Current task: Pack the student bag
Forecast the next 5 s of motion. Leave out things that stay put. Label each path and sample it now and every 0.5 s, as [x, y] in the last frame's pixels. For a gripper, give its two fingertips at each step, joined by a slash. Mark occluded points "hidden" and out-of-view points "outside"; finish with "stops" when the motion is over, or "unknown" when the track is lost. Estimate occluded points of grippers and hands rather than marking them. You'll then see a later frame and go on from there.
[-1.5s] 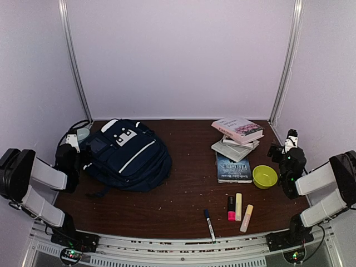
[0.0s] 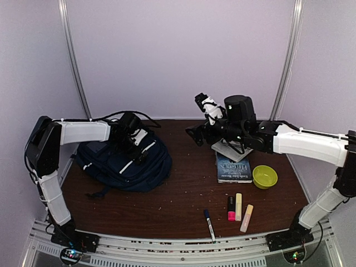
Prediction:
navy blue backpack: [125, 157] [124, 158] [124, 159] [121, 159] [122, 158] [139, 155] [155, 145] [158, 147] stops
robot's left gripper: [130, 151]/[144, 161] [139, 155]/[139, 156] [134, 155]/[135, 155] [133, 157]/[133, 157] [134, 155]/[134, 156] [138, 131]/[148, 142] [125, 110]/[135, 126] [120, 108]/[134, 130] [128, 121]/[129, 122] [126, 125]/[126, 126] [129, 125]/[129, 126]
robot's right gripper: [187, 130]/[206, 116] [176, 137]/[195, 127] [162, 151]/[178, 150] [150, 157]/[160, 160] [156, 155]/[156, 155] [171, 140]/[172, 140] [187, 122]/[187, 121] [191, 135]/[191, 133] [193, 131]/[194, 130] [183, 81]/[189, 75] [135, 113]/[140, 108]

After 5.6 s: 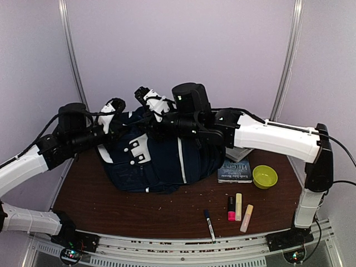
navy blue backpack: [159, 149] [159, 148] [159, 146] [165, 138] [172, 146] [178, 151] [180, 152] [177, 152] [168, 141] [160, 132] [158, 131]
robot's left gripper: [130, 127]/[130, 128] [131, 126]/[132, 127] [127, 124]/[127, 125] [124, 130]/[126, 132] [118, 95]/[129, 112] [147, 100]/[159, 109] [152, 98]/[162, 107] [160, 104]/[160, 105] [143, 114]/[143, 114] [130, 117]/[130, 118] [118, 97]/[133, 117]
robot's right gripper: [138, 124]/[144, 117] [142, 118]/[143, 117] [181, 107]/[181, 106] [188, 82]/[189, 82] [166, 83]/[166, 83] [163, 85]/[164, 85] [163, 83]/[164, 83] [162, 84]/[163, 84] [193, 78]/[194, 78] [199, 83]/[199, 84] [183, 89]/[183, 89]

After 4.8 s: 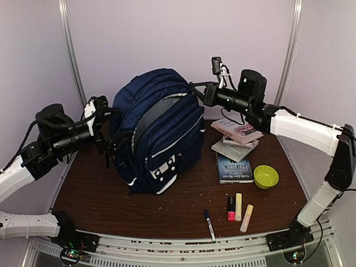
navy blue backpack: [157, 131] [159, 132] [154, 133] [149, 133] [143, 135] [147, 141] [146, 150] [151, 125] [158, 116] [156, 116] [152, 116]
robot's left gripper: [120, 111]/[132, 132] [129, 93]/[143, 109] [126, 104]/[126, 105] [116, 106]/[117, 106] [114, 99]/[115, 100] [122, 104]/[123, 104] [123, 104]/[123, 104] [103, 73]/[124, 90] [100, 100]/[121, 102] [113, 98]/[128, 94] [116, 111]/[118, 111]
robot's right gripper: [189, 87]/[189, 87] [183, 91]/[183, 90] [198, 103]/[198, 103] [201, 117]/[201, 118] [202, 97]/[212, 96] [169, 105]/[183, 82] [155, 119]/[157, 110] [167, 91]/[168, 91] [180, 82]/[181, 83] [175, 84]/[177, 85] [173, 85]/[174, 86]

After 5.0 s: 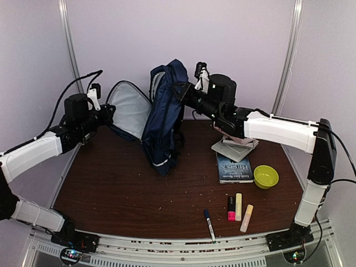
navy blue backpack: [152, 116] [138, 129] [143, 152] [144, 152] [144, 152] [144, 152] [144, 152] [145, 151] [149, 149] [156, 150] [155, 151]
pink floral book: [238, 130] [238, 130] [238, 130] [238, 130] [235, 126] [237, 122] [222, 115] [172, 139] [154, 139] [147, 141] [149, 144]
robot's left gripper: [113, 108]/[114, 107] [111, 98]/[112, 99] [130, 114]/[131, 115] [131, 114]/[131, 115] [131, 115]/[131, 115] [131, 115]/[131, 115] [130, 114]/[131, 115] [133, 115]/[134, 115] [141, 117]/[141, 118] [138, 113]/[139, 113] [136, 113]/[137, 114]
robot's right gripper: [171, 86]/[173, 87] [211, 92]/[221, 100] [258, 120]/[269, 135] [250, 123]/[258, 137] [251, 124]/[254, 131] [256, 118]/[260, 125] [242, 108]/[246, 113] [196, 128]/[199, 134] [171, 129]/[176, 135] [161, 132]/[172, 139] [239, 102]/[255, 112]

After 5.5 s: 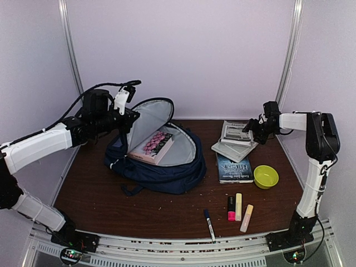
navy blue backpack: [155, 152] [155, 152] [155, 152] [154, 152] [154, 153] [152, 154] [152, 154] [152, 157] [154, 159] [157, 161] [157, 160]
pink floral book: [150, 146] [150, 147] [150, 147] [150, 147] [150, 147] [148, 148] [148, 148] [146, 151] [147, 154] stops
grey ianra magazine: [237, 134] [236, 134] [230, 137] [223, 150] [222, 150] [217, 147] [213, 132] [179, 163] [165, 156] stops
robot's left gripper: [137, 114]/[138, 114] [140, 113]/[140, 114] [139, 114]/[140, 114] [138, 114]/[139, 115] [138, 115]/[138, 115] [137, 115]/[138, 115] [136, 114]/[137, 115] [137, 118]/[138, 119] [141, 126]/[141, 127] [140, 124]/[141, 124] [142, 123]/[142, 124]
robot's right gripper: [243, 130]/[253, 139] [245, 136]/[249, 139] [242, 140]/[243, 141] [234, 151]/[248, 157] [226, 156]/[237, 164] [227, 156]/[231, 160] [236, 132]/[240, 134] [196, 166]/[200, 168] [174, 153]/[180, 157] [180, 135]/[192, 138] [180, 172]/[186, 168]

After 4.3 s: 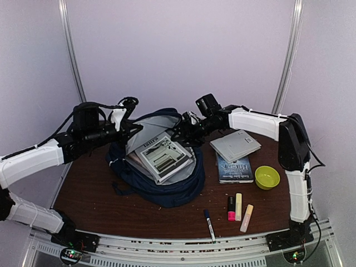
navy blue backpack: [157, 161] [157, 160] [157, 159] [157, 159] [157, 159] [157, 159] [157, 159] [157, 158] [157, 158] [158, 154] [158, 152]
pink floral book: [150, 156] [150, 155] [151, 154] [152, 153] [152, 153] [152, 153] [152, 153] [152, 153] [152, 153] [152, 150] [152, 149]
grey ianra magazine: [164, 157] [163, 156] [152, 148] [151, 146] stops
pale grey notebook: [236, 146] [236, 146] [236, 146] [236, 146] [235, 145] [234, 145] [234, 142] [223, 134] [192, 139] [181, 131] [175, 132]
robot's left gripper: [142, 126]/[142, 127] [140, 122]/[141, 123] [143, 124]/[144, 125] [140, 123]/[141, 123] [141, 122]/[142, 123] [140, 121]/[141, 122] [141, 121]/[141, 122] [140, 120]/[141, 121] [139, 118]/[140, 119] [142, 120]/[143, 121] [142, 115]/[143, 115]
robot's right gripper: [172, 139]/[182, 145] [187, 149]/[197, 146] [163, 162]/[169, 161] [178, 144]/[186, 145] [248, 138]/[255, 149] [249, 135]/[253, 149] [248, 138]/[248, 141] [240, 115]/[241, 118] [205, 122]/[207, 125] [197, 120]/[198, 124] [187, 119]/[193, 126]

